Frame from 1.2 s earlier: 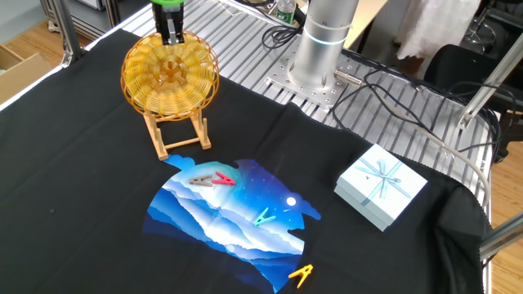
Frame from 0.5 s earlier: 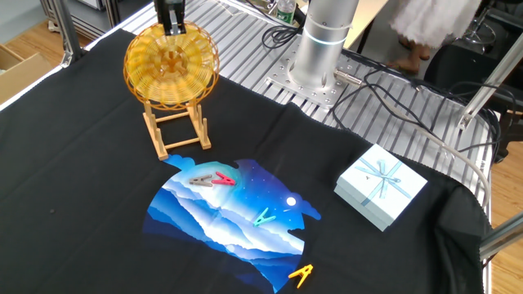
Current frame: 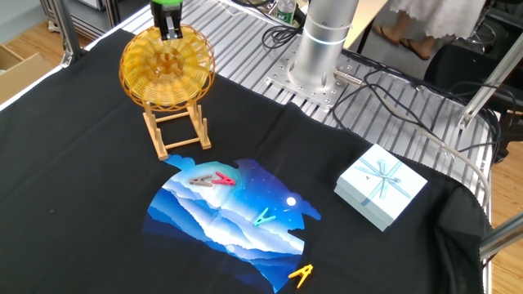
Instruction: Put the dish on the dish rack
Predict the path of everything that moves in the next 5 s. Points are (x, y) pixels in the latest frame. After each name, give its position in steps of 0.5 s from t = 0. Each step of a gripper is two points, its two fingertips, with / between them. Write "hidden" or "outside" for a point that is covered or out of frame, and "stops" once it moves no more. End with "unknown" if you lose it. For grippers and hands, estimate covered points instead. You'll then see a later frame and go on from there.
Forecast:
yellow wicker dish: (167, 68) (167, 70) (168, 75) (168, 75) (169, 75) (169, 78) (169, 79) (169, 80) (169, 81) stops
gripper: (165, 32)/(164, 30) (165, 35)/(165, 33) (167, 39)/(166, 37) (168, 41)/(168, 39) (169, 41)/(169, 39) (169, 43)/(169, 41) (169, 44)/(169, 42) (171, 45)/(171, 43) (171, 47)/(171, 45) (170, 49)/(170, 47) (171, 51)/(171, 48)

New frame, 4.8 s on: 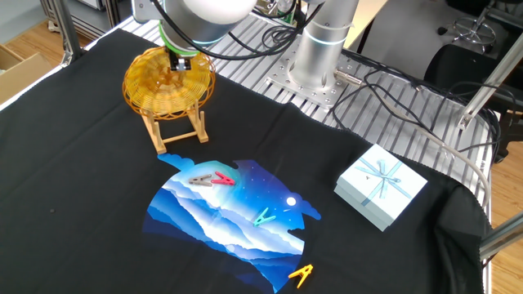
yellow wicker dish: (168, 82) (168, 87) (168, 88) (169, 89) (170, 91) (173, 95) (176, 106) stops
gripper: (171, 49)/(171, 47) (172, 57)/(171, 47) (173, 66)/(172, 41) (172, 69)/(172, 37) (170, 69)/(172, 36) (173, 67)/(175, 35) (181, 58)/(177, 31) (188, 43)/(179, 28) (193, 29)/(193, 29) (196, 27)/(196, 27) (197, 26)/(197, 26)

